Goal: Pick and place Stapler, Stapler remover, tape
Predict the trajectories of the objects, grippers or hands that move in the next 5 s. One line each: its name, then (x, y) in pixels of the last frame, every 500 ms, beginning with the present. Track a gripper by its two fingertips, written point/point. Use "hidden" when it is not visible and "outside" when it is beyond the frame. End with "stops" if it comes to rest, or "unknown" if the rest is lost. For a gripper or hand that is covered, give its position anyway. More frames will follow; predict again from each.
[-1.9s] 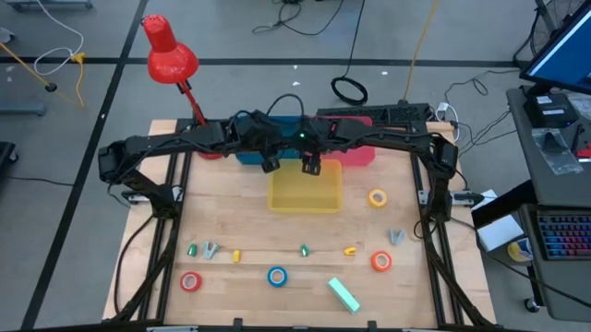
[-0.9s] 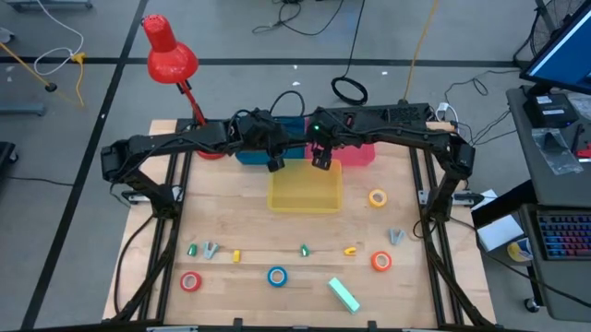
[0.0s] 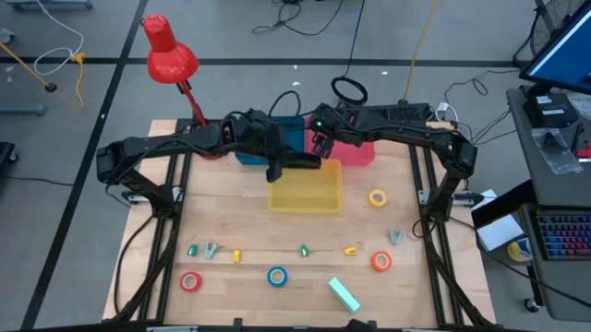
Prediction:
black stapler: (299, 160) (303, 164) (302, 164) (289, 146) (281, 131) (278, 128) (276, 128) stops
robot's left gripper: (295, 149)/(296, 157) (298, 157)/(298, 164) (301, 153)/(301, 160) (280, 128)/(283, 135) (279, 123)/(282, 130) (277, 121)/(279, 127) (276, 121)/(278, 127) (274, 125)/(276, 131) (274, 124)/(277, 130) (270, 118)/(274, 128) (277, 129)/(280, 138)
robot's right gripper: (327, 132)/(335, 119) (327, 130)/(334, 117) (332, 128)/(339, 114) (348, 132)/(356, 119) (360, 133)/(371, 122) stops

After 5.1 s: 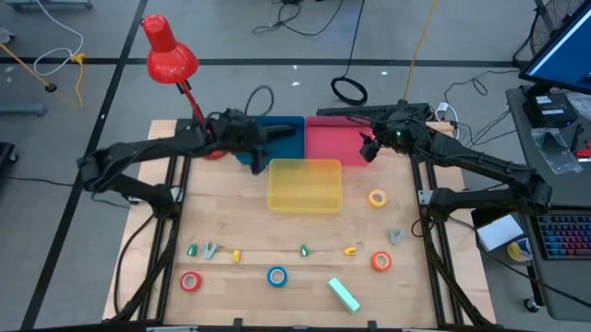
robot's left gripper: (274, 142)/(277, 152) (254, 182)/(257, 192) (251, 185)/(253, 195) (236, 182)/(238, 192) (227, 182)/(228, 191) stops
robot's right gripper: (360, 132)/(370, 120) (356, 123)/(367, 110) (334, 146)/(340, 131) (323, 172)/(331, 154) (310, 216)/(315, 198) (349, 278)/(358, 269) (347, 296)/(356, 285) (342, 295)/(351, 282) (348, 308)/(358, 297) (348, 307)/(361, 299) (343, 304)/(355, 297)

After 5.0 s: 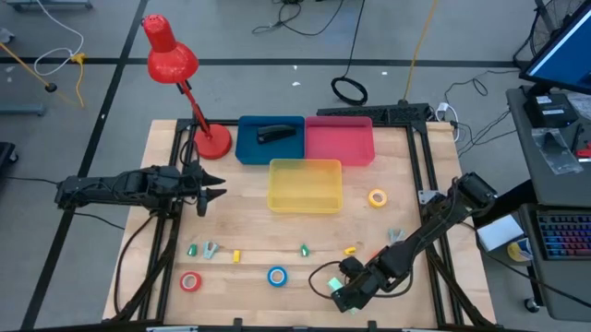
mint green stapler: (344, 295) (345, 295) (345, 296) (344, 297) (343, 298) (343, 298) (343, 298) (346, 296) (357, 285) (361, 281) (360, 281)
robot's right gripper: (343, 304)/(355, 297) (343, 303)/(354, 297) (340, 308)/(350, 302) (341, 312)/(349, 308) (341, 312)/(349, 308) (345, 312)/(353, 309) (347, 311)/(351, 309) (349, 309)/(353, 307) (370, 293)/(373, 290) (367, 295)/(369, 293) (366, 293)/(367, 292)

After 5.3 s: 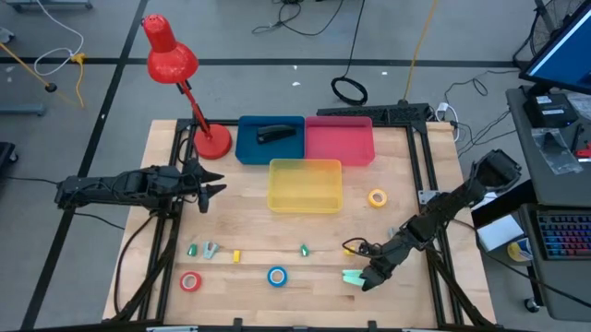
mint green stapler: (361, 278) (361, 279) (361, 279) (361, 279) (361, 279) (361, 279) (361, 280) (353, 278) (333, 270) (318, 255) (312, 239)
robot's left gripper: (225, 177)/(228, 185) (225, 177)/(228, 185) (225, 176)/(228, 184) (225, 176)/(228, 184) (225, 176)/(228, 184) (224, 176)/(228, 183) (224, 174)/(228, 182) (225, 174)/(228, 181) (228, 170)/(230, 178) (242, 185)/(242, 197) (270, 203)/(269, 216)
robot's right gripper: (363, 292)/(363, 292) (379, 271)/(379, 271) (372, 264)/(372, 264) (368, 268)/(369, 258) (368, 272)/(370, 257) (369, 277)/(370, 265) (370, 280)/(370, 269) (366, 278)/(366, 276) (351, 277)/(352, 276) (319, 258)/(319, 258) (316, 244)/(317, 244)

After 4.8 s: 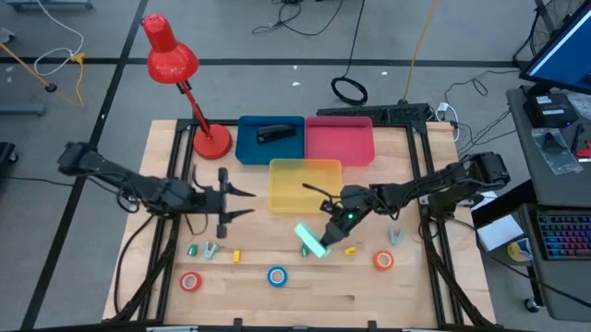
mint green stapler: (312, 240) (312, 239) (312, 238) (313, 239) (311, 238) (298, 225) (282, 187) (282, 158) (283, 144) stops
robot's left gripper: (256, 196)/(256, 210) (289, 216)/(286, 228) (308, 227)/(304, 238) (313, 226)/(308, 236) (309, 226)/(305, 233) (287, 216)/(284, 224) (268, 170)/(267, 178) (271, 140)/(272, 147) (275, 141)/(275, 148) (280, 141)/(280, 148) (275, 129)/(277, 143)
robot's right gripper: (317, 248)/(318, 247) (317, 245)/(317, 245) (317, 245)/(318, 245) (318, 246)/(319, 245) (317, 243)/(318, 243) (314, 240)/(317, 239) (313, 239)/(315, 238) (312, 238)/(314, 237) (311, 235)/(313, 233) (310, 228)/(312, 227) (310, 228)/(312, 227)

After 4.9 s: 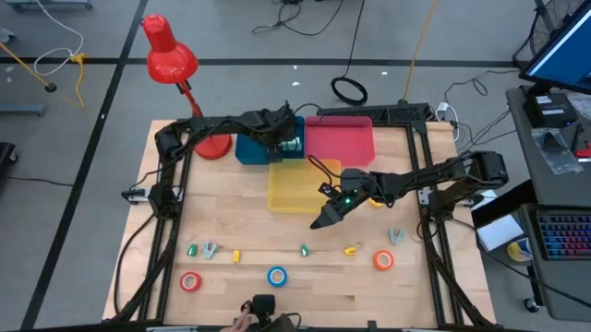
robot's left gripper: (277, 133)/(279, 146) (269, 122)/(274, 137) (240, 176)/(246, 190) (231, 209)/(238, 222) (215, 237)/(225, 248) (191, 254)/(202, 265) (181, 264)/(193, 274) (177, 249)/(191, 257) (178, 243)/(191, 250) (183, 246)/(196, 252) (188, 250)/(196, 254)
robot's right gripper: (310, 228)/(312, 227) (310, 228)/(311, 227) (310, 228)/(311, 227) (310, 229)/(312, 227) (310, 229)/(312, 227) (310, 229)/(312, 227) (310, 229)/(311, 227) (310, 231)/(311, 229) (314, 242)/(314, 240) stops

